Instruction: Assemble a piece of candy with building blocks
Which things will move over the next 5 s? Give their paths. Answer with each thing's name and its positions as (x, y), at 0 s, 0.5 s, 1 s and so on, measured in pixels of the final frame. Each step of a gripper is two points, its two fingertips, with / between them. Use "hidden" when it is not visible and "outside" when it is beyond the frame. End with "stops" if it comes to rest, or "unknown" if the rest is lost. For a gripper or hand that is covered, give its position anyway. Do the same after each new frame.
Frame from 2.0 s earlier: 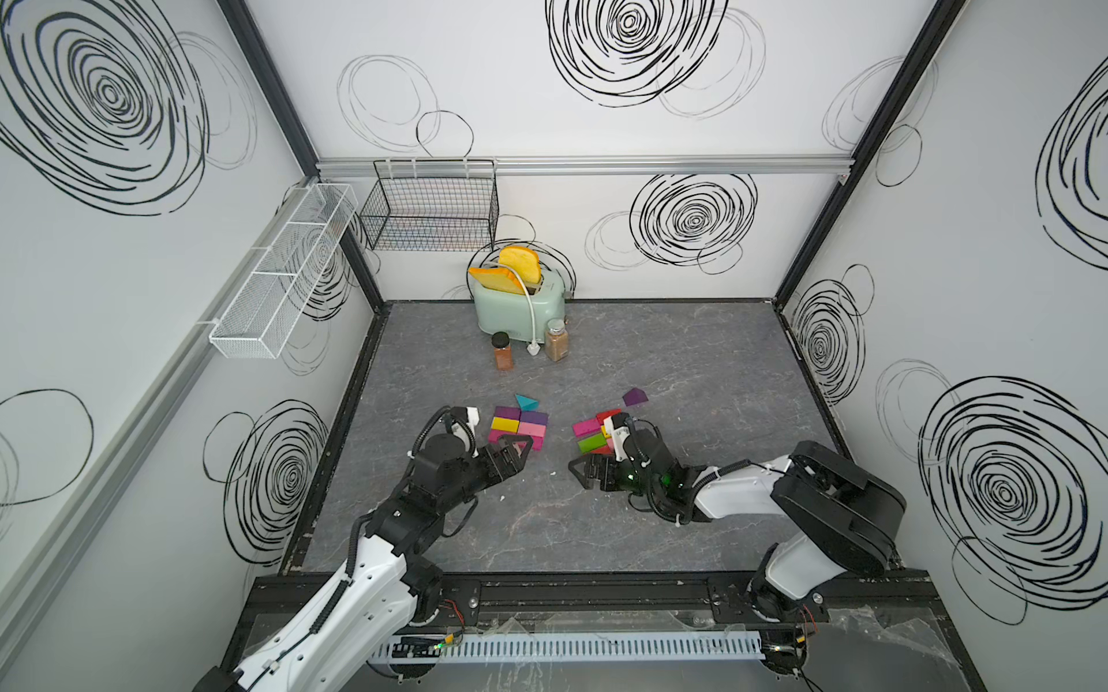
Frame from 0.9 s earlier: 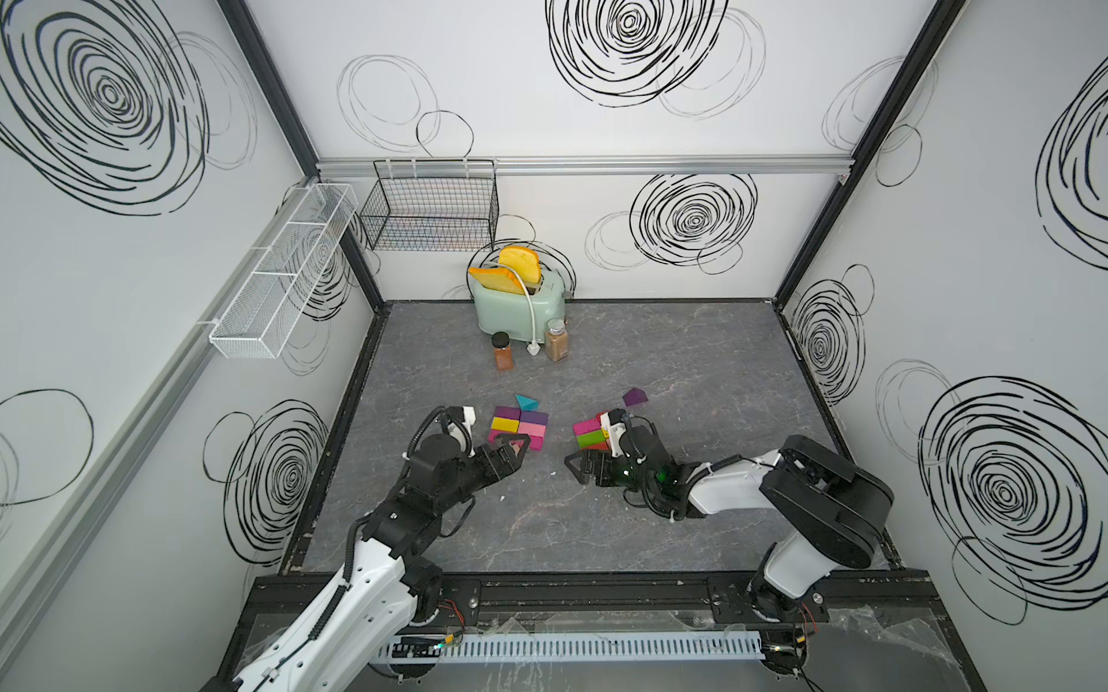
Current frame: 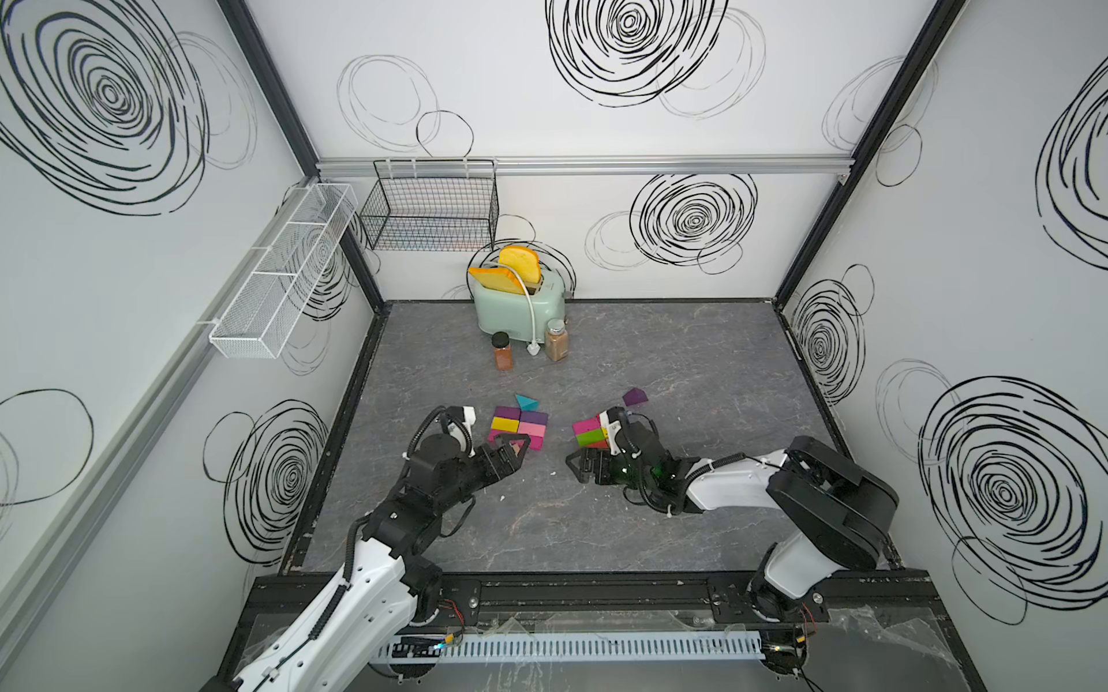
left gripper: (530, 438)/(511, 434) (536, 444)/(517, 439) (545, 452)/(525, 445) stops
right gripper: (564, 458)/(580, 452) (596, 482)/(604, 465) (635, 512)/(635, 484) (651, 524)/(647, 490) (650, 522)/(646, 490) (649, 521)/(644, 490) (654, 521)/(647, 491) (650, 517)/(643, 490) (622, 496)/(613, 472) (610, 487)/(601, 462) (606, 485)/(598, 460)

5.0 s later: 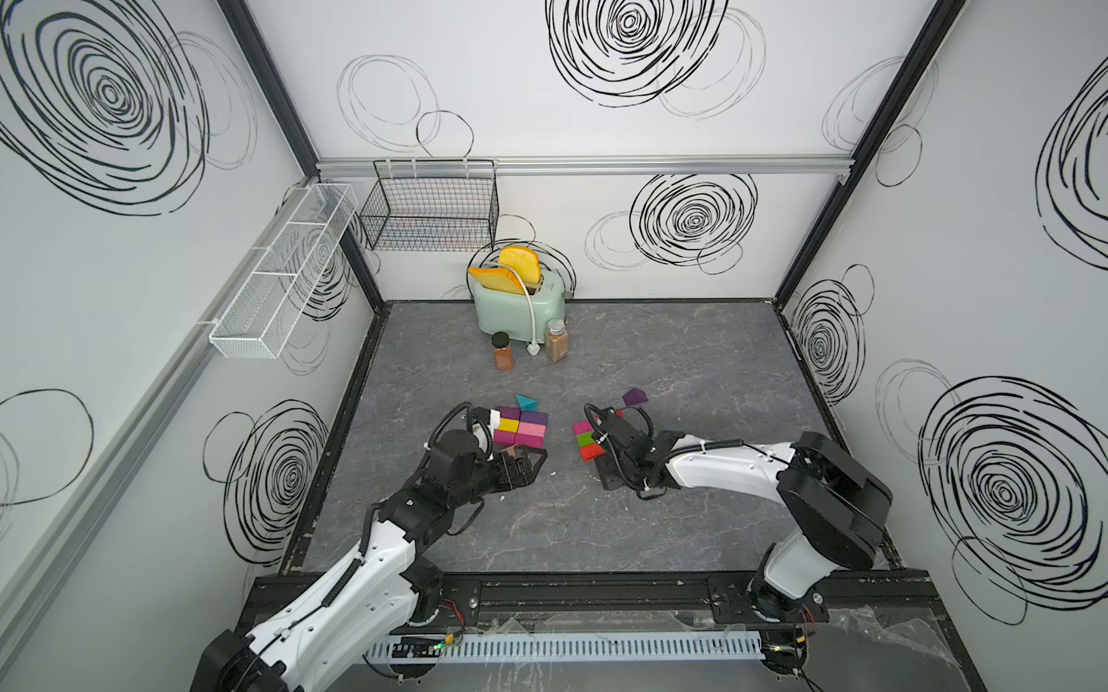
purple triangular block: (635, 396) (635, 396) (635, 396) (635, 396) (635, 396) (635, 396) (649, 412) (657, 421) (658, 422) (658, 422) hidden
left gripper: (547, 452)/(526, 446) (547, 453)/(526, 446) (546, 447)/(526, 441) (544, 431)/(525, 427) (545, 429)/(526, 425) (547, 429)/(528, 426) stops
right gripper: (606, 484)/(597, 460) (603, 479)/(596, 452) (607, 457)/(603, 429) (622, 411)/(621, 387) (622, 397)/(624, 376) (624, 392)/(623, 373) (640, 411)/(636, 389) (646, 422)/(642, 400) (644, 429)/(635, 407) (648, 437)/(636, 416) (655, 444)/(643, 423)

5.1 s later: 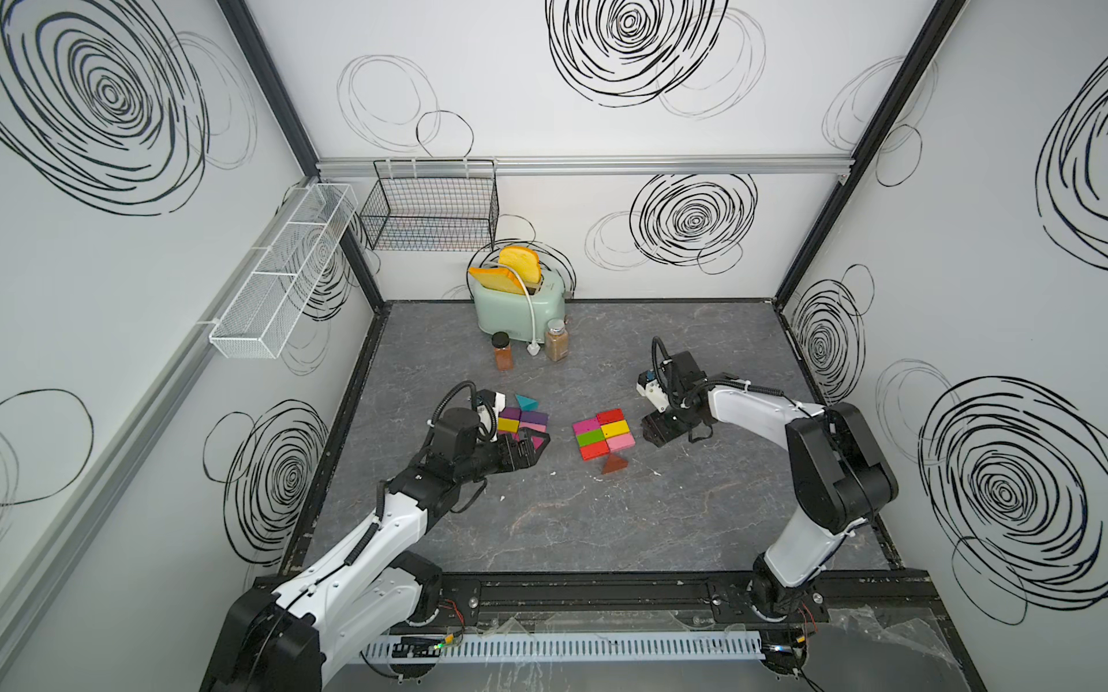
purple triangular block: hidden hidden hidden (660, 421) (639, 471) (618, 501) (601, 509) (589, 511) (584, 513) stops
left gripper: (551, 436)/(532, 431) (551, 436)/(532, 431) (551, 436)/(532, 431) (562, 449)/(541, 441) (589, 508)/(570, 499) (586, 527)/(567, 518) (586, 519)/(568, 507) (589, 527)/(577, 513) stops
right gripper: (656, 445)/(644, 424) (654, 439)/(642, 422) (654, 433)/(643, 417) (659, 429)/(654, 414) (638, 473)/(637, 462) (615, 500)/(618, 490) (598, 508)/(602, 499) (585, 509)/(591, 501) (581, 510)/(589, 501) (581, 512)/(588, 501) (594, 507)/(599, 496)

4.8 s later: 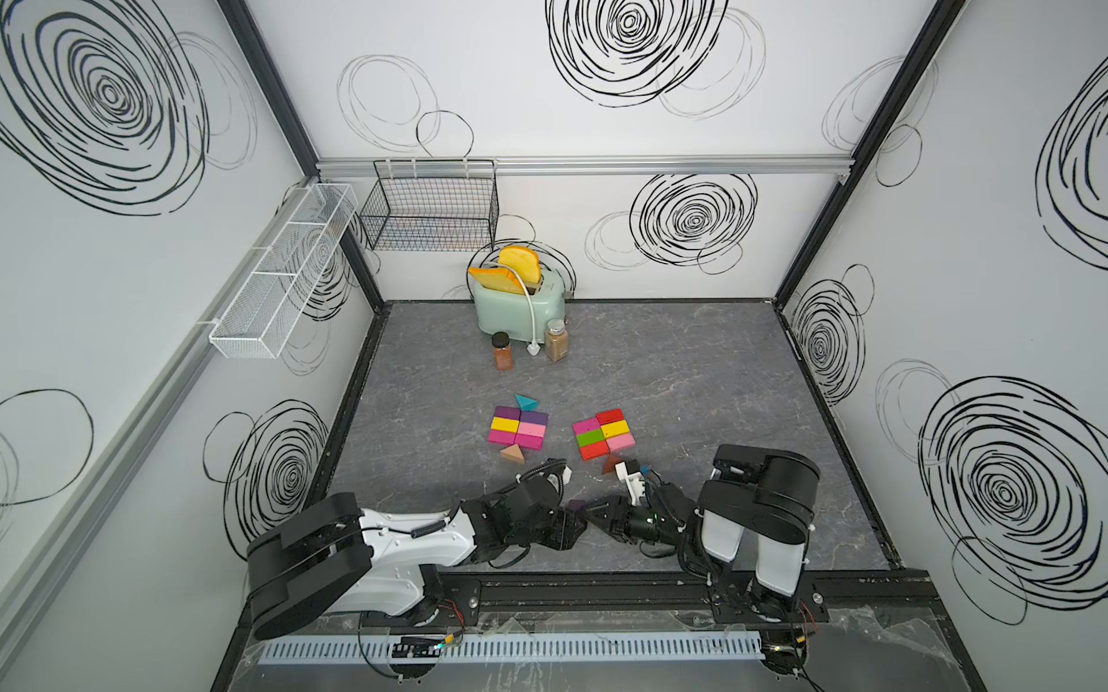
right gripper: (582, 514)/(587, 502) (611, 496)/(618, 486) (623, 497)/(631, 487) (618, 504)/(628, 494) (601, 517)/(611, 506) (592, 531)/(602, 519) (585, 538)/(596, 525) (582, 540)/(593, 525) (582, 537)/(592, 522) (580, 534)/(591, 519) (574, 531)/(584, 518)

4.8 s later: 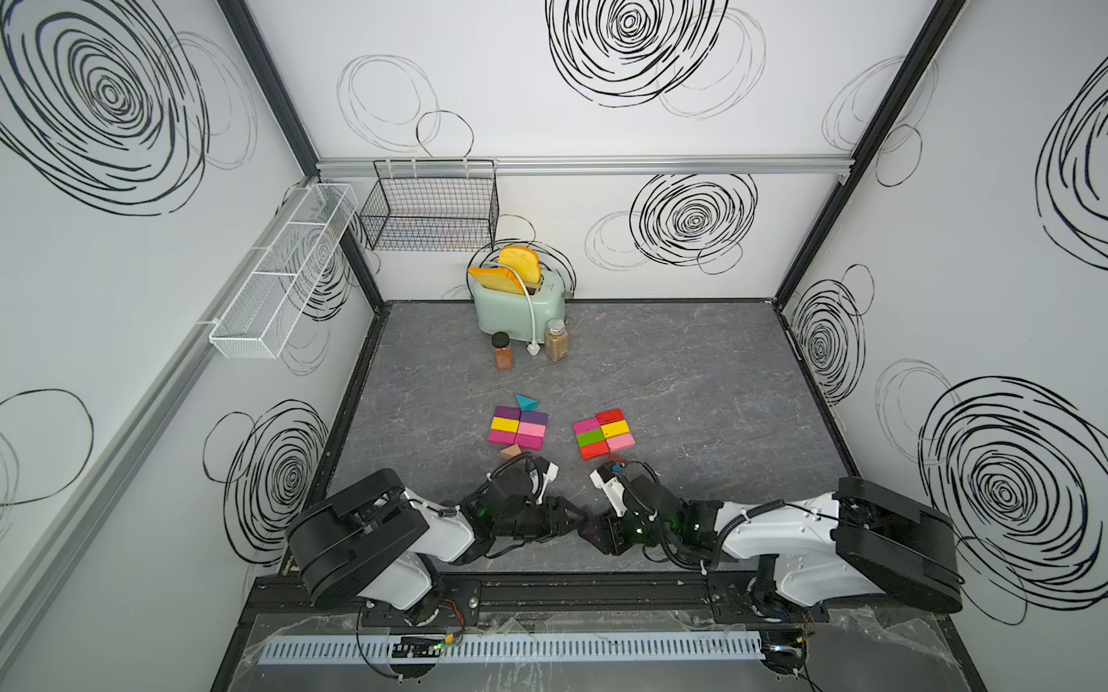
purple triangular block: (587, 526) hidden hidden hidden hidden (578, 521) (578, 521) (578, 520) (578, 518) (578, 517) (581, 421)
left gripper: (589, 516)/(571, 503) (571, 509)/(553, 497) (556, 502)/(537, 490) (546, 496)/(527, 484) (543, 493)/(524, 481) (542, 491)/(523, 479) (542, 490)/(523, 479) (540, 488)/(521, 477) (538, 486)/(519, 476) (537, 484)/(518, 474) (540, 477)/(521, 465)
right gripper: (578, 533)/(589, 519) (564, 527)/(575, 516) (561, 526)/(566, 515) (574, 532)/(565, 518) (586, 538)/(570, 521) (592, 536)/(575, 521) (596, 538)/(576, 522) (596, 537)/(577, 521) (596, 536)/(578, 520) (596, 535)/(578, 519) (597, 438)/(580, 421)

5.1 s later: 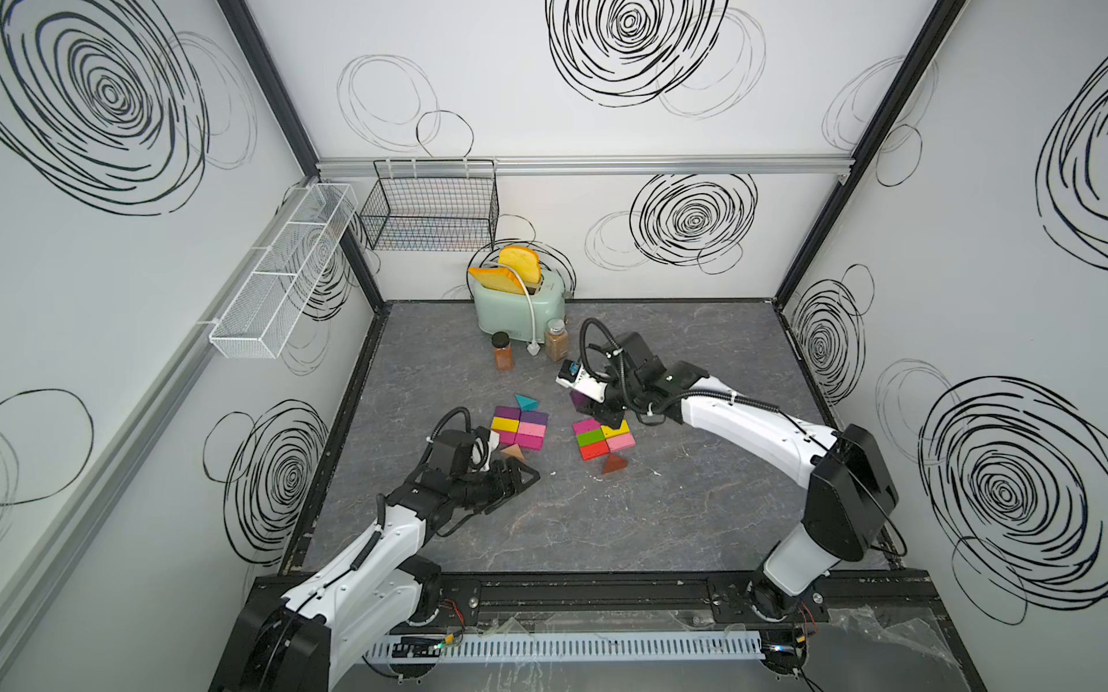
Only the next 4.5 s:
purple triangular block: (582, 401) (594, 382) (592, 392) (592, 401) stops
left gripper: (540, 476)/(521, 464) (547, 462)/(528, 450) (547, 462)/(528, 450) (547, 463)/(528, 451) (547, 464)/(528, 452) (547, 461)/(528, 449) (485, 404)/(470, 382) (460, 410)/(435, 382) (455, 400)/(416, 390) (462, 389)/(417, 389)
right gripper: (597, 419)/(580, 401) (604, 394)/(590, 381) (601, 402)/(587, 389) (601, 409)/(585, 398) (602, 410)/(584, 400) (612, 404)/(592, 395) (675, 388)/(662, 361) (702, 419)/(697, 386) (709, 432)/(708, 398) (710, 429)/(710, 393)

